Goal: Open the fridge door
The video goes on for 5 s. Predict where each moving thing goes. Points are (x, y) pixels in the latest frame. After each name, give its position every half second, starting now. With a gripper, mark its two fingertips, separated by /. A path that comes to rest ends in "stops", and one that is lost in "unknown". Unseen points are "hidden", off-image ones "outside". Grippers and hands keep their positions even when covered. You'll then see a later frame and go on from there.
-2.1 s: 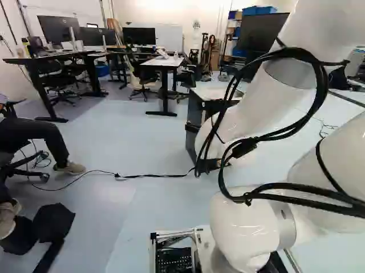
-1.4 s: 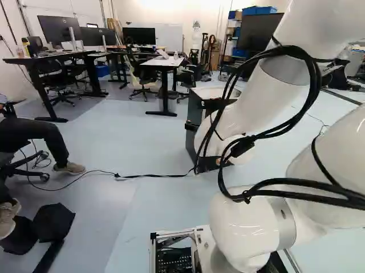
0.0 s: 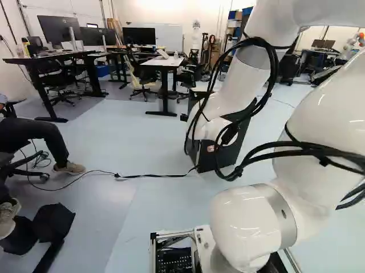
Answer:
robot gripper: (193, 95)/(218, 94) (189, 93)/(212, 92) (185, 90)/(206, 90) (182, 88)/(202, 88) (180, 88)/(198, 87) (180, 91)/(198, 90) (182, 97)/(200, 96) (185, 101)/(201, 101) (187, 104)/(202, 104) (188, 105)/(203, 106) (190, 106)/(204, 107)

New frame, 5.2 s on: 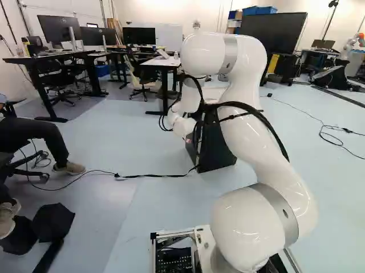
robot gripper: (190, 107)/(204, 108) (193, 106)/(206, 107) (195, 105)/(208, 107) (198, 104)/(210, 106) (200, 104)/(210, 105) (203, 104)/(208, 105) (205, 104)/(206, 105) (205, 104)/(206, 105) (205, 104)/(207, 105) (206, 105)/(208, 105) (209, 107)/(210, 107)

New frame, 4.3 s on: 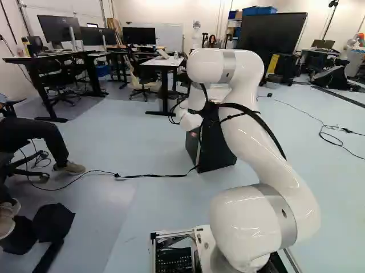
robot gripper: (205, 104)/(207, 105) (208, 106)/(209, 107) (210, 108)/(212, 108) (210, 109)/(212, 109) (208, 109)/(209, 109) (206, 108)/(208, 109) (204, 108)/(206, 109) (205, 108)/(207, 108) (206, 107)/(208, 108) (208, 108)/(210, 108) (215, 113)/(217, 113)

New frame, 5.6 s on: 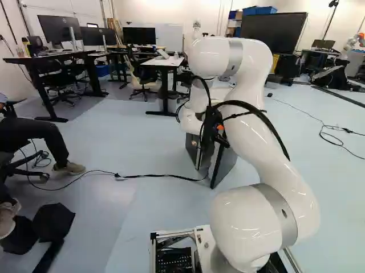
black mini fridge door: (233, 143) (237, 146) (241, 146) (245, 147) (249, 148) (250, 148) (250, 148) (255, 148) (260, 148) (264, 147) (268, 147)
long black cable: (117, 175) (117, 176) (119, 176) (121, 176) (122, 176) (123, 177) (123, 177) (127, 178) (132, 180) (137, 182) (143, 184)
robot gripper: (224, 118)/(225, 119) (228, 121)/(230, 121) (237, 122)/(239, 122) (246, 123)/(247, 124) (253, 124)/(255, 124) (256, 123)/(258, 123) (259, 121)/(261, 122) (266, 120)/(268, 120) (274, 118)/(275, 118) (279, 116)/(281, 117) (285, 115)/(287, 115)

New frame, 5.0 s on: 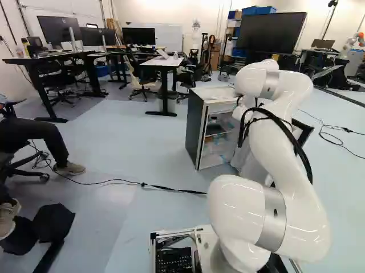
long black cable: (143, 184) (147, 186) (150, 187) stops
robot gripper: (285, 115)/(287, 115) (284, 116)/(286, 116) (282, 117)/(283, 117) (275, 117)/(276, 117) (268, 117)/(269, 118) (260, 116)/(261, 117) (254, 115)/(256, 116) (250, 112)/(252, 113) (243, 107)/(245, 108) (235, 102)/(237, 103) (228, 99)/(229, 99)

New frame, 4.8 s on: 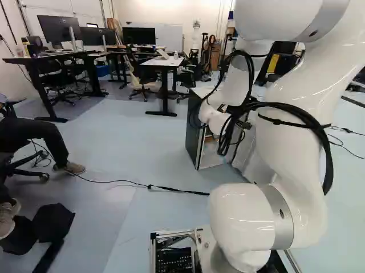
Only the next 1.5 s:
robot gripper: (230, 100)/(232, 100) (224, 97)/(225, 98) (221, 99)/(223, 100) (218, 101)/(221, 101)

